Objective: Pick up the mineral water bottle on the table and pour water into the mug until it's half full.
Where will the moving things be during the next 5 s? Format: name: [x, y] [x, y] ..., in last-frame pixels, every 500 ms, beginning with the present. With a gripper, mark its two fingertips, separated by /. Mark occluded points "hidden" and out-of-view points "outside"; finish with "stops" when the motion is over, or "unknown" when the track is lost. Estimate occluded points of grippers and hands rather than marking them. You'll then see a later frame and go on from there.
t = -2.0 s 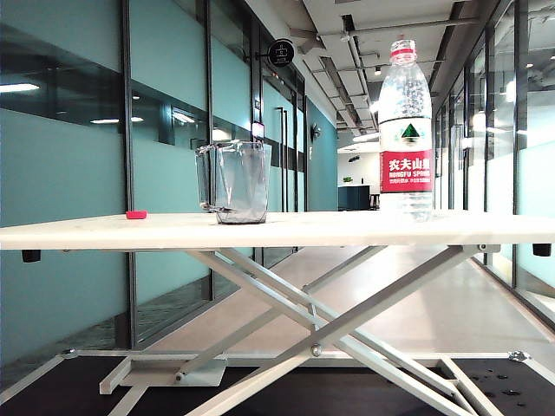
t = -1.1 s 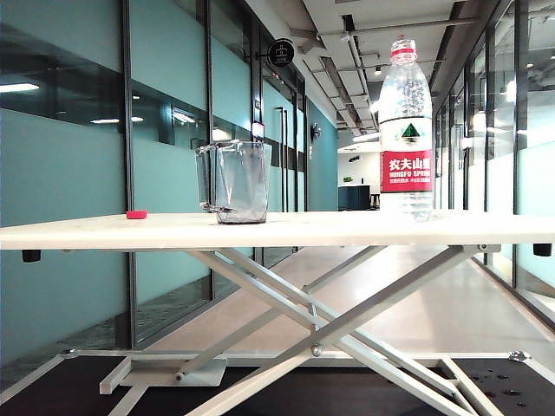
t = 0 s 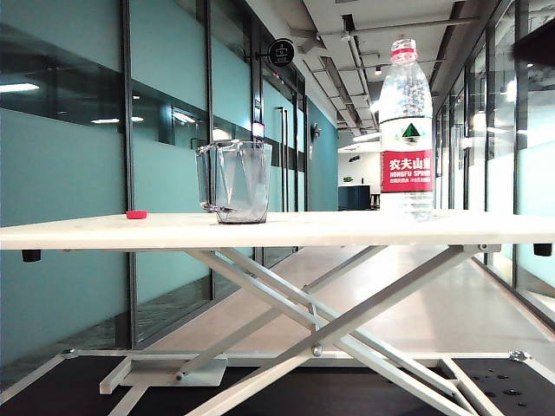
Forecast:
clear water bottle with red label: [406, 134] [406, 134] [406, 134] [405, 134] [395, 133] [369, 131] [356, 127] [353, 128] [352, 139] [343, 146] [341, 141]
robot's right gripper: [512, 45]/outside [413, 104]/[467, 107] [375, 154]/[420, 156] [374, 156]/[415, 157] [377, 155]/[392, 156] [351, 150]/[368, 149] [341, 138]/[355, 127] [351, 145]/[360, 130] [357, 161]/[364, 144] [347, 163]/[350, 145] [352, 158]/[352, 139]

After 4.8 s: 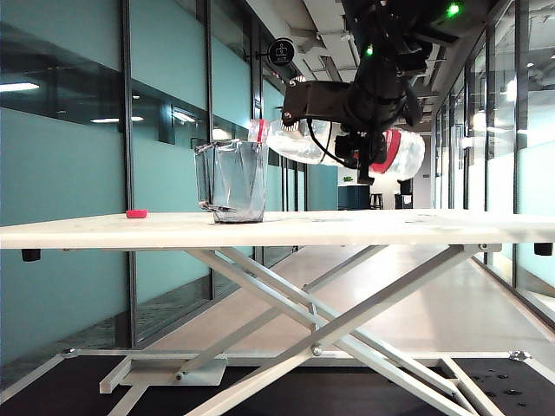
clear water bottle with red label: [340, 145] [342, 137] [339, 130] [337, 126] [337, 123] [334, 125] [330, 123] [334, 114] [333, 132] [332, 136] [332, 138]
robot's right gripper: [349, 164]/[350, 146] [351, 152]/[351, 133] [342, 140]/[340, 120] [348, 139]/[346, 119] [348, 135]/[345, 115] [349, 135]/[350, 115] [322, 147]/[334, 133] [317, 132]/[333, 135] [315, 152]/[328, 154] [300, 155]/[341, 164] [330, 139]/[368, 147]

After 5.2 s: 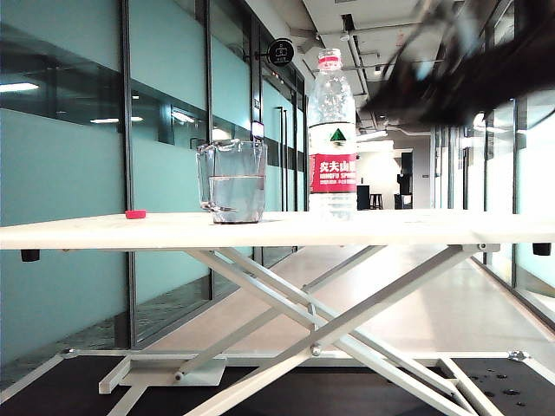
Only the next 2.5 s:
robot's right gripper: [360, 111]/[400, 121] [459, 68]/[461, 69] outside outside outside outside

